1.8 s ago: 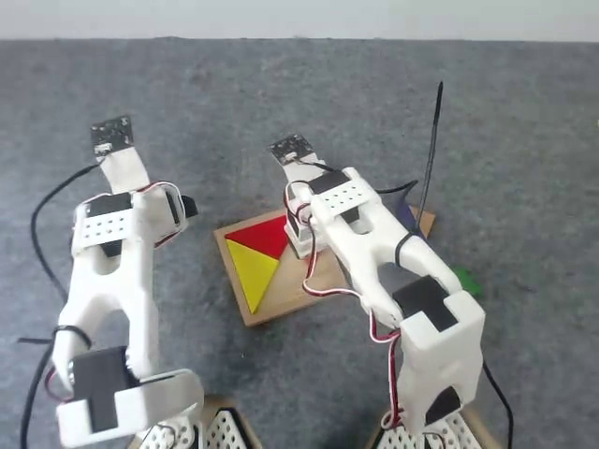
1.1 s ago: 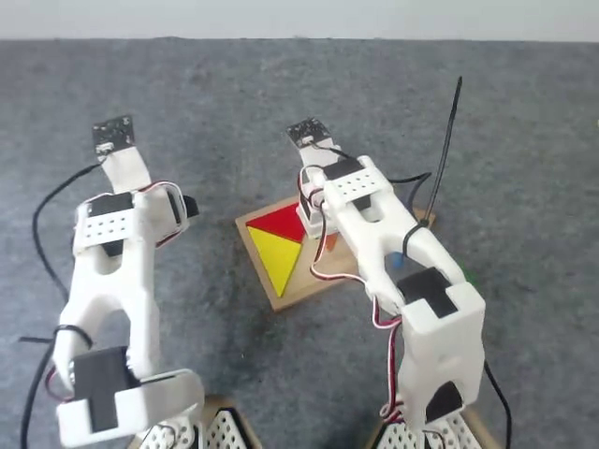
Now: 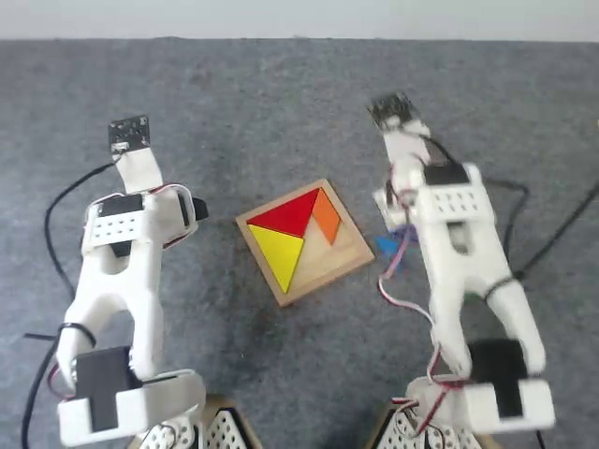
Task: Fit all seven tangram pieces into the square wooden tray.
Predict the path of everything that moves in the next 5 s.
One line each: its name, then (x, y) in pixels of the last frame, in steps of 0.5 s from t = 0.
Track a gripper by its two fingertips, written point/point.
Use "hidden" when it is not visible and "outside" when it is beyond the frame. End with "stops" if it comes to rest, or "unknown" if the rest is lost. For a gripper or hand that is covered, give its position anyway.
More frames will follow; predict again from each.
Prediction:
purple triangle: (406, 223) (406, 223) (406, 223) (401, 224) (395, 226) (389, 228) hidden hidden hidden hidden hidden
right gripper: (404, 218)/(421, 212) (424, 236)/(449, 227) (419, 225)/(440, 217) (391, 224)/(410, 215) (363, 222)/(381, 213) (335, 220)/(351, 211) (318, 227)/(334, 218) (310, 231)/(325, 222) (305, 237)/(321, 227) (302, 237)/(319, 226) (312, 238)/(327, 229)

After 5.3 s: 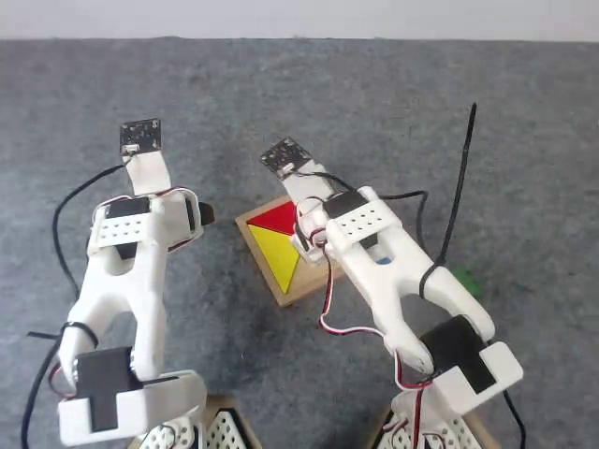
right gripper: (324, 249)/(337, 240) (318, 246)/(331, 238) (321, 236)/(333, 228) (352, 236)/(364, 229) (389, 277)/(403, 270) (415, 281)/(435, 277) (442, 288)/(472, 280) (449, 292)/(481, 276) (448, 294)/(478, 277) (447, 297)/(475, 278) (425, 283)/(453, 264)

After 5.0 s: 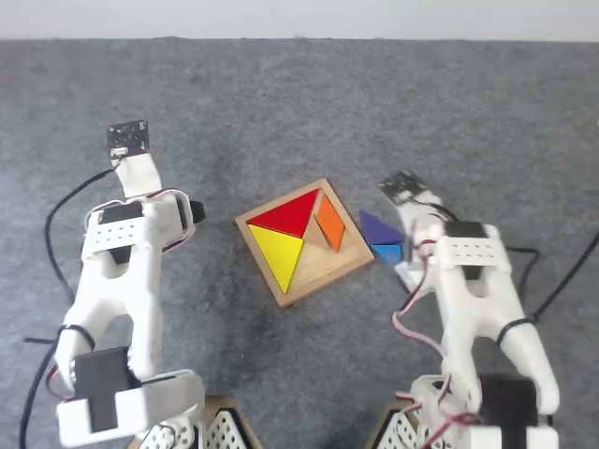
square wooden tray: (305, 242) (305, 242) (305, 242) (306, 240) (306, 238) (306, 237) (306, 237) (306, 237) (306, 237) (307, 224) (307, 213)
large red triangle: (289, 216) (289, 216) hidden hidden (291, 210) (291, 210) (291, 210) (291, 210) (291, 210) (291, 199) (291, 190)
large yellow triangle: (279, 253) (279, 253) (279, 253) (280, 251) (282, 249) (283, 248) (283, 248) (283, 248) (283, 248) (283, 235) (284, 224)
orange parallelogram: (329, 223) hidden hidden hidden hidden hidden hidden hidden hidden hidden (327, 187)
right gripper: (425, 283)/(453, 264) (324, 268)/(344, 243) (308, 277)/(323, 249) (311, 273)/(326, 246) (313, 270)/(329, 243) (319, 264)/(335, 238) (321, 262)/(336, 238) (319, 263)/(332, 241) (322, 259)/(335, 240) (323, 244)/(336, 226) (338, 230)/(350, 215)

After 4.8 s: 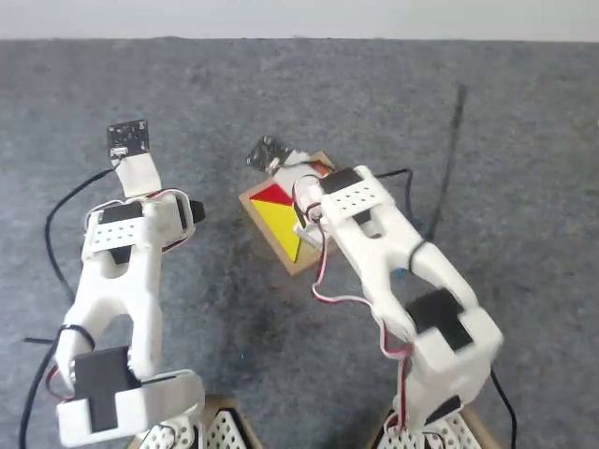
square wooden tray: (307, 213) (307, 213) (307, 213) (315, 240) (318, 246) (318, 246) (317, 241) stops
large red triangle: (291, 190) (291, 190) (291, 190) (302, 213) (307, 218) (307, 218) (304, 211) stops
large yellow triangle: (284, 224) (284, 224) (284, 224) (288, 244) stops
orange parallelogram: (327, 187) (327, 187) (327, 187) hidden (345, 230) (345, 230) (340, 219) stops
small tan triangle: hidden (317, 201) (317, 201) hidden (330, 239) (330, 239) (326, 231) stops
green square: hidden (319, 225) (319, 225) (319, 257) (321, 264) (321, 264) (322, 257) stops
small blue triangle: (392, 259) hidden hidden hidden hidden (394, 267) (398, 268) (398, 268) (400, 268) (400, 268) (403, 274)
right gripper: (325, 231)/(337, 214) (358, 229)/(370, 217) (352, 224)/(363, 213) (351, 256)/(362, 245) (371, 258)/(381, 248) (368, 254)/(378, 243) (363, 230)/(373, 220) (369, 234)/(380, 224) (407, 249)/(426, 239) (392, 240)/(416, 231) (392, 244)/(417, 239)

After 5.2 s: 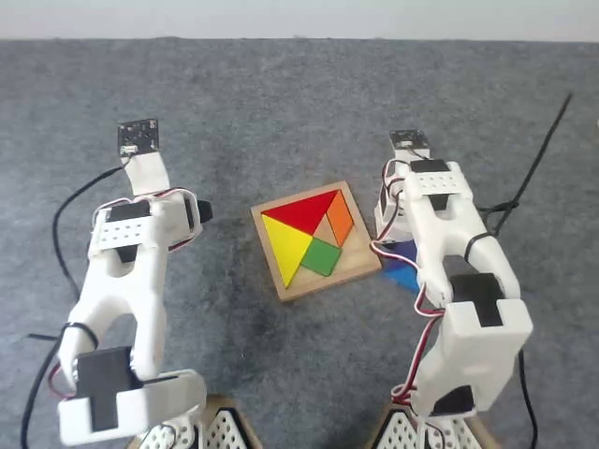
purple triangle: (401, 255) (405, 268) (404, 272) (401, 283) (402, 284) (404, 285) (397, 268) (344, 257) hidden hidden hidden
small blue triangle: (404, 278) (408, 290) (408, 292) (411, 303) (412, 306) (413, 308) (414, 309) (418, 309) (419, 309) hidden hidden
right gripper: (393, 246)/(419, 243) (396, 258)/(422, 256) (393, 269)/(416, 268) (395, 259)/(418, 257) (394, 268)/(415, 266) (393, 277)/(411, 275) (389, 262)/(405, 259) (336, 252)/(352, 247) (334, 248)/(351, 243) (343, 246)/(360, 242) (351, 245)/(368, 242)

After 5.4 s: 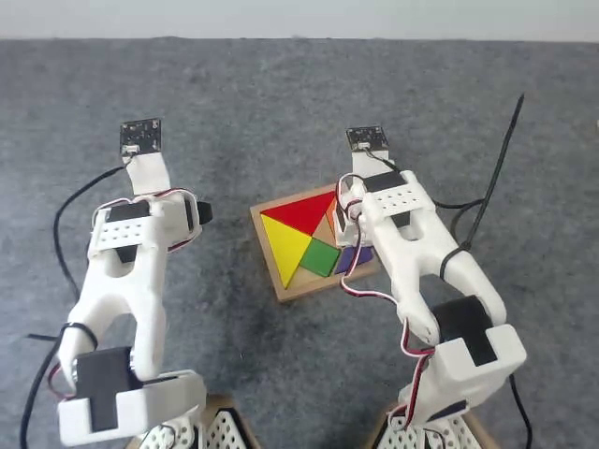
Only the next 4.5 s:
small blue triangle: hidden (419, 309) hidden hidden hidden (428, 319) (430, 322) (431, 325) (433, 327) (442, 314)
right gripper: (357, 244)/(373, 241) (357, 243)/(375, 237) (402, 298)/(417, 281) (416, 312)/(431, 292) (419, 311)/(436, 291) (422, 310)/(440, 291) (424, 313)/(441, 297) (426, 317)/(442, 304) (428, 321)/(444, 311) (435, 311)/(450, 303)

